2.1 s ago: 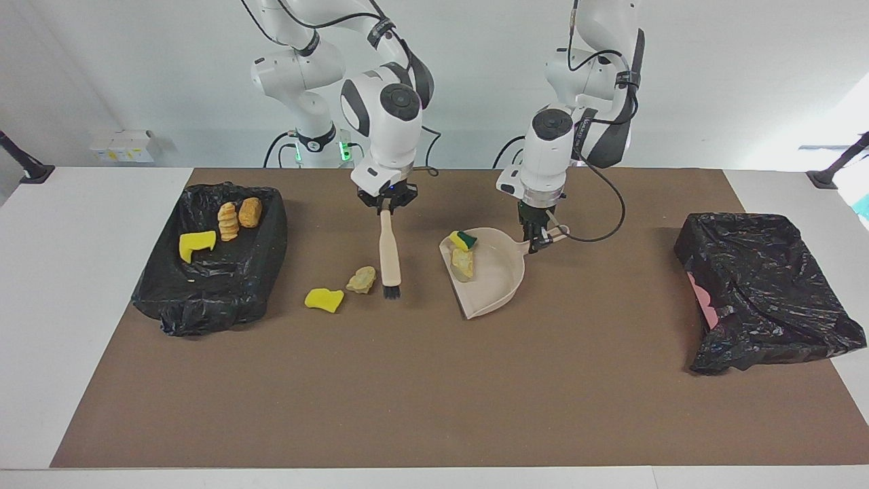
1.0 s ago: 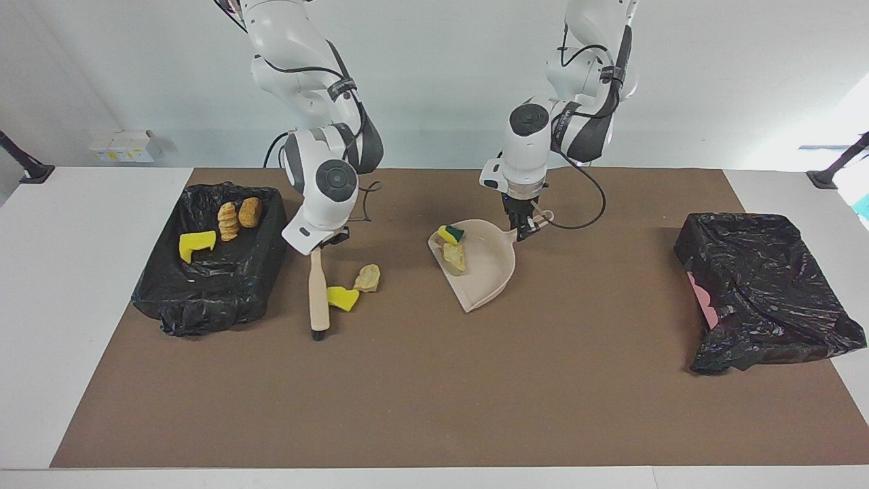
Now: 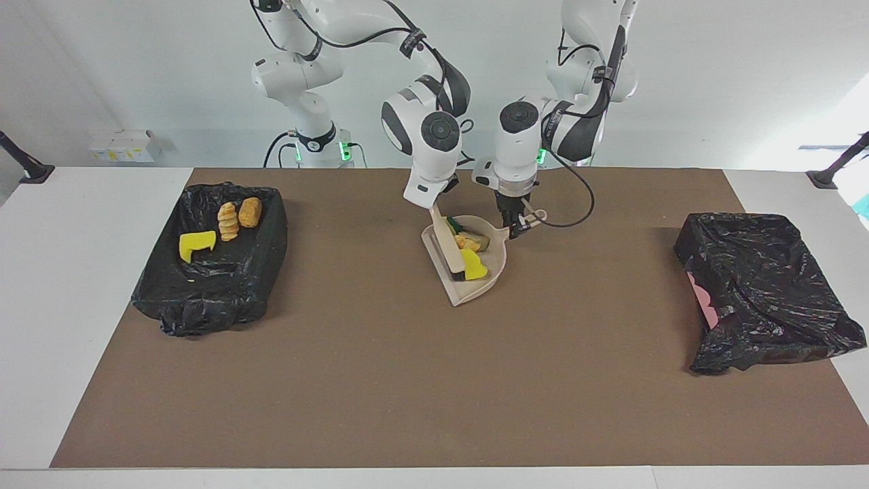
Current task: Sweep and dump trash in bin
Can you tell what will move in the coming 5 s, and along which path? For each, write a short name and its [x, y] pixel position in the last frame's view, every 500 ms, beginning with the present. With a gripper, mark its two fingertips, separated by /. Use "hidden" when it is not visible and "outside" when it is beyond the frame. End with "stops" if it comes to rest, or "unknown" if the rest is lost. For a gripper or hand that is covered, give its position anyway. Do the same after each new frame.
wooden-handled brush: [445, 242] [431, 230] [427, 213] [428, 197] [454, 193] [465, 195] stops
beige dustpan: [468, 257] [482, 270] [512, 276] [558, 276] [621, 268] [662, 269] [742, 259] [786, 257] [823, 253] [833, 241] [820, 224]
yellow sponge piece: [472, 265] [472, 296] [509, 304] [558, 307] [627, 299] [672, 300] [753, 287] [798, 287] [828, 291] [797, 318] [796, 321]
pale ridged pastry: [467, 244] [459, 271] [490, 274] [537, 274] [603, 267] [644, 268] [723, 257] [762, 258] [786, 259] [742, 264] [730, 265]
green and yellow sponge: [454, 227] [452, 248] [483, 251] [528, 249] [589, 240] [627, 240] [703, 231] [748, 230] [779, 232] [748, 244] [740, 247]
oblong bread piece: [474, 240] [478, 255] [512, 260] [559, 261] [621, 254] [661, 254] [741, 243] [789, 242] [821, 248] [779, 289] [778, 296]
robot's left gripper: [506, 230]/[512, 239] [515, 243]/[521, 252] [544, 254]/[550, 263] [595, 252]/[602, 263] [671, 246]/[679, 257] [724, 244]/[734, 255] [798, 228]/[809, 239] [849, 221]/[860, 232] outside outside outside
robot's right gripper: [424, 201]/[433, 198] [410, 191]/[420, 188] [401, 177]/[411, 175] [408, 163]/[418, 162] [447, 160]/[456, 159] [458, 167]/[466, 166] [458, 166]/[467, 166] [457, 166]/[470, 166] [465, 179]/[486, 179] [426, 183]/[457, 184] [343, 188]/[383, 191]

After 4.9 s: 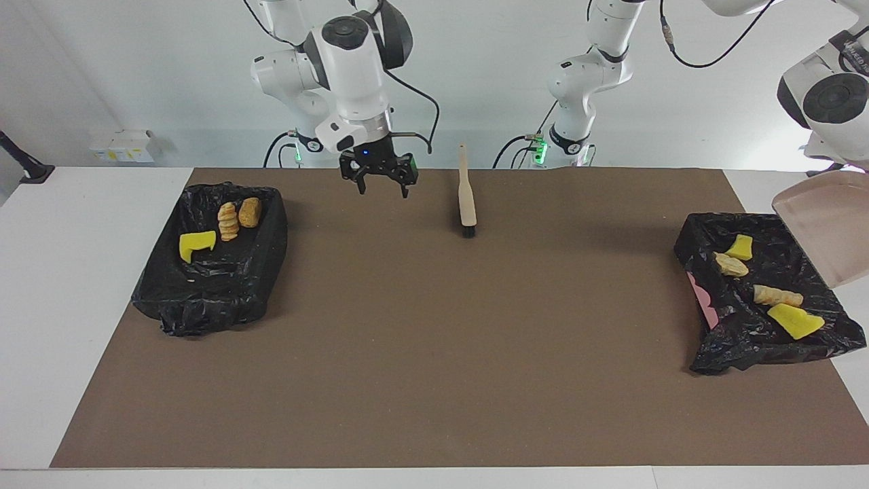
beige dustpan: [831, 224] [763, 221] [697, 236] [624, 251] [565, 268] [510, 289] [492, 299] stops
robot's left gripper: outside [811, 169]/[825, 179] [683, 185]/[699, 189] [618, 196]/[633, 198] [552, 219]/[565, 220] [491, 249]/[503, 251] [487, 252]/[506, 254] [527, 255]/[567, 254] [605, 261]/[646, 258] [662, 248]/[705, 247] [669, 224]/[714, 223]
robot's right gripper: [355, 191]/[395, 194] [290, 161]/[335, 164] [261, 148]/[309, 151] [246, 149]/[295, 152] [235, 151]/[284, 154] stops

